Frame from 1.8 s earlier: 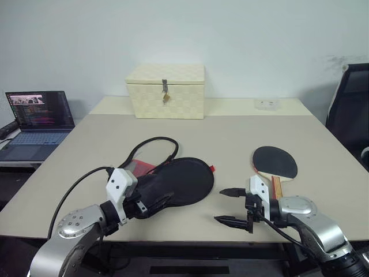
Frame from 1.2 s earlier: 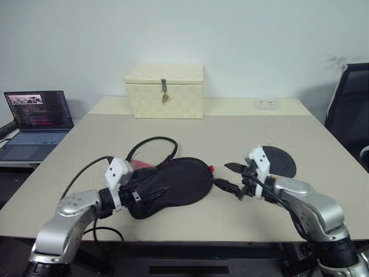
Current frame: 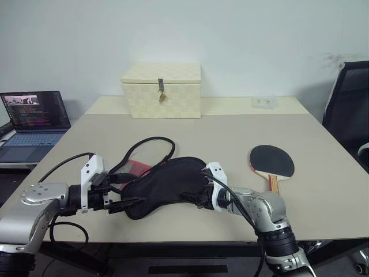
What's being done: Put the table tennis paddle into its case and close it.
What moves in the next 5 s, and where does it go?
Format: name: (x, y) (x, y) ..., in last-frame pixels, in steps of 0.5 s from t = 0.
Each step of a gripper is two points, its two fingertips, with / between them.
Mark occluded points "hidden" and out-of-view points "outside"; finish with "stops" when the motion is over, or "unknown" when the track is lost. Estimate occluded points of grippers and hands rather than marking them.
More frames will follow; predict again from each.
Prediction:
black and red paddle case: (161, 179) (176, 177) (190, 175) (187, 174) (186, 175) (186, 175) (183, 175) (186, 176) (190, 177) (193, 179) (193, 179)
left gripper: (138, 177)/(145, 200) (145, 175)/(152, 198) (152, 173)/(159, 197) (154, 172)/(161, 195) (156, 172)/(162, 195) (154, 172)/(161, 194) (153, 174)/(160, 196) (154, 173)/(160, 195) (155, 172)/(162, 194) (157, 172)/(164, 194) (159, 169)/(165, 191)
right gripper: (191, 184)/(179, 196) (213, 177)/(206, 184) (234, 169)/(232, 172) (230, 160)/(228, 163) (242, 166)/(231, 172) (235, 179)/(220, 184) (217, 181)/(205, 185) (220, 183)/(214, 186) (227, 183)/(224, 185) (238, 175)/(228, 179) (266, 160)/(250, 174)

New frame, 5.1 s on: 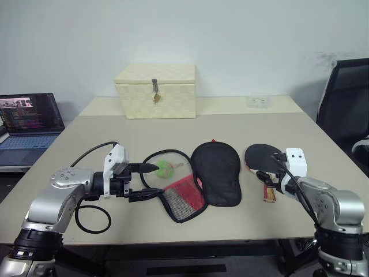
black and red paddle case: (193, 179) (193, 179) (191, 179) (190, 180) (189, 180) (189, 181) (189, 181) (189, 181) (189, 181) (192, 180) (208, 173)
table tennis paddle: (267, 167) (266, 167) (261, 164) (244, 163) (227, 162) (216, 162) (215, 164) (215, 166) (214, 167) (218, 167) (220, 167)
left gripper: (160, 168)/(165, 190) (161, 166)/(166, 189) (159, 169)/(165, 191) (159, 169)/(164, 191) (158, 168)/(164, 191) (157, 168)/(163, 190) (153, 170)/(160, 190) (149, 171)/(157, 189) (138, 187)/(144, 195) (142, 188)/(144, 190) (182, 154)/(183, 156)
right gripper: (272, 157)/(256, 173) (272, 172)/(258, 182) (266, 177)/(260, 179) (252, 178)/(246, 180) (237, 178)/(231, 181) (228, 177)/(221, 181) (227, 170)/(217, 177) (227, 163)/(213, 173) (228, 161)/(216, 176) (228, 164)/(219, 183) (241, 159)/(231, 176)

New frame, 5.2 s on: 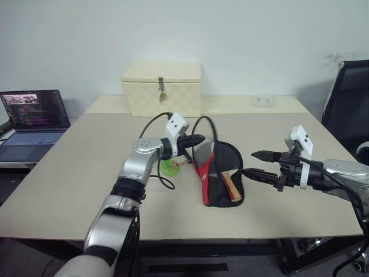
black and red paddle case: (217, 168) (218, 171) (218, 172) (217, 172) (214, 171) (203, 179) (194, 192) (195, 196) (195, 196) (197, 196) (200, 196)
table tennis paddle: (220, 167) (218, 167) (219, 167) (218, 167) (214, 167) (203, 174) (194, 185) (195, 188) (196, 188) (197, 188) (201, 188)
green ring zipper charm: (170, 167) (167, 168) (168, 168) (167, 169) (164, 170) (158, 172) (154, 173) (154, 174) (154, 174) (156, 173) (160, 170)
left gripper: (204, 136)/(206, 138) (190, 145)/(192, 147) (177, 152)/(178, 154) (174, 152)/(176, 154) (170, 156)/(171, 158) (169, 171)/(170, 173) (169, 186)/(171, 189) (169, 187)/(171, 190) (162, 177)/(166, 181) (150, 162)/(159, 169) (151, 169)/(164, 177)
right gripper: (251, 154)/(239, 170) (252, 161)/(238, 172) (249, 167)/(234, 174) (242, 170)/(228, 176) (228, 175)/(225, 178) (215, 183)/(212, 185) (206, 196)/(202, 199) (212, 195)/(205, 201) (214, 183)/(202, 195) (202, 172)/(190, 187) (203, 172)/(189, 187)

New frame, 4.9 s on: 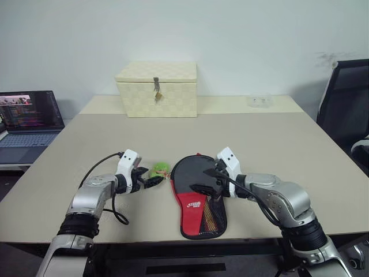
green ring zipper charm: (159, 171) (162, 167) (164, 164) (173, 154) (190, 151) (208, 149) (234, 152) (238, 158) (237, 172) stops
left gripper: (149, 169)/(164, 178) (161, 168)/(165, 172) (163, 167)/(166, 170) (170, 158)/(173, 160) (186, 154)/(189, 157) (205, 152)/(208, 154) (229, 152)/(232, 155) (232, 155)/(235, 160) (212, 151)/(218, 165) (201, 159)/(208, 171) (205, 172)/(208, 185)
right gripper: (203, 171)/(190, 186) (201, 172)/(188, 188) (198, 181)/(184, 194) (199, 182)/(185, 196) (198, 191)/(184, 205) (197, 198)/(184, 212) (197, 198)/(184, 213) (194, 197)/(180, 212) (196, 196)/(182, 211) (209, 185)/(196, 203) (228, 169)/(217, 188)

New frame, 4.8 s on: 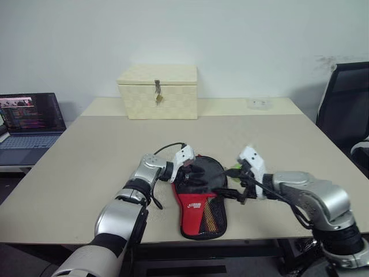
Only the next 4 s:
green ring zipper charm: (239, 173) (239, 173) (239, 173) (243, 172) (253, 185) (248, 220) (243, 254) (232, 254) (225, 251)
left gripper: (205, 170)/(208, 183) (205, 174)/(209, 188) (205, 175)/(208, 189) (206, 178)/(209, 191) (209, 178)/(211, 192) (213, 178)/(217, 191) (218, 177)/(222, 191) (216, 176)/(220, 190) (193, 173)/(200, 187)
right gripper: (224, 172)/(211, 190) (235, 166)/(226, 185) (236, 168)/(228, 183) (242, 172)/(240, 176) (253, 187)/(250, 191) (248, 220)/(244, 226) (243, 254)/(239, 262) (234, 242)/(230, 263) (235, 190)/(229, 211)

